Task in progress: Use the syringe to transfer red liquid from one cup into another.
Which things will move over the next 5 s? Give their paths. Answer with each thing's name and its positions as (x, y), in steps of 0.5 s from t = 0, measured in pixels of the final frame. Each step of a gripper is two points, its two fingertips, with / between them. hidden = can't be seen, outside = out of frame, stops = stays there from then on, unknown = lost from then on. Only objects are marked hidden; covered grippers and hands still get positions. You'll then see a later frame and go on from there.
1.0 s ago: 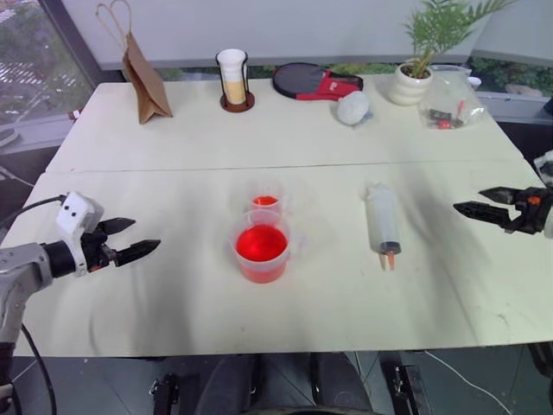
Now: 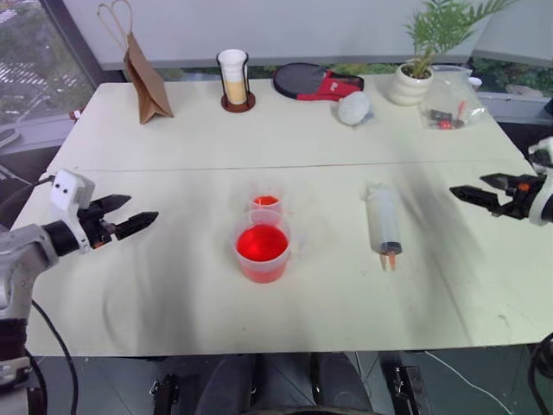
clear plastic syringe: (385, 221) (385, 221) (385, 221) (383, 213) (354, 163) (296, 176) (257, 192) (256, 203) (258, 199) (260, 190) (268, 168)
left gripper: (131, 197)/(159, 213) (158, 179)/(177, 205) (210, 161)/(219, 202) (212, 161)/(224, 202) (203, 150)/(218, 189) (205, 128)/(217, 172) (213, 110)/(221, 158) (242, 136)/(242, 159) (252, 142)/(251, 150) (254, 130)/(253, 135) (203, 128)/(205, 140)
right gripper: (480, 178)/(449, 189) (469, 150)/(441, 168) (383, 207)/(378, 214) (371, 195)/(366, 201) (344, 145)/(336, 152) (294, 155)/(277, 171) (260, 170)/(239, 193) (258, 181)/(238, 204) (261, 179)/(241, 201) (263, 176)/(242, 197) (272, 158)/(249, 177)

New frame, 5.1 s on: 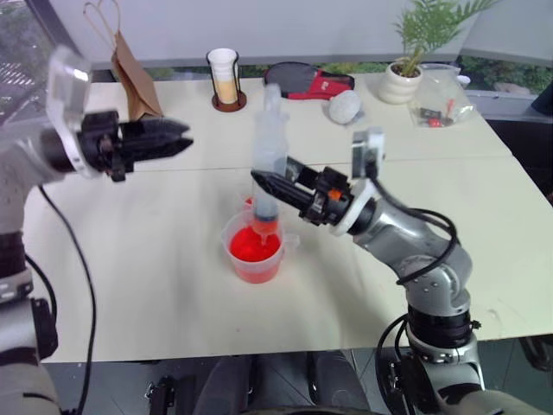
clear plastic syringe: (270, 163) (272, 126) (262, 121) (258, 125) (255, 127) (253, 128) (252, 130) (254, 131) (252, 138) (249, 135) (261, 99)
left gripper: (190, 128)/(194, 142) (183, 135)/(190, 149) (184, 72)/(193, 86) (238, 48)/(244, 65) (247, 50)/(251, 68) (240, 50)/(246, 69) (246, 58)/(249, 77) (248, 66)/(249, 77) (245, 79)/(246, 89) (236, 88)/(238, 98) (212, 93)/(219, 107)
right gripper: (274, 153)/(251, 172) (276, 116)/(252, 131) (267, 109)/(246, 126) (263, 112)/(242, 130) (260, 116)/(239, 134) (258, 117)/(237, 134) (257, 119)/(237, 136) (258, 118)/(239, 137) (256, 120)/(236, 138) (255, 113)/(233, 130) (269, 76)/(244, 90)

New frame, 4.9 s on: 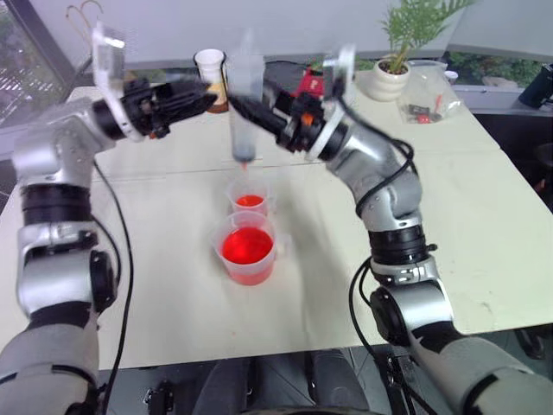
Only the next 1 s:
clear plastic syringe: (245, 102) (323, 85) (393, 217)
left gripper: (210, 84)/(218, 97) (219, 127)/(226, 149) (273, 191)/(273, 217)
right gripper: (253, 80)/(227, 96) (330, 60)/(309, 67) (385, 193)/(376, 201)

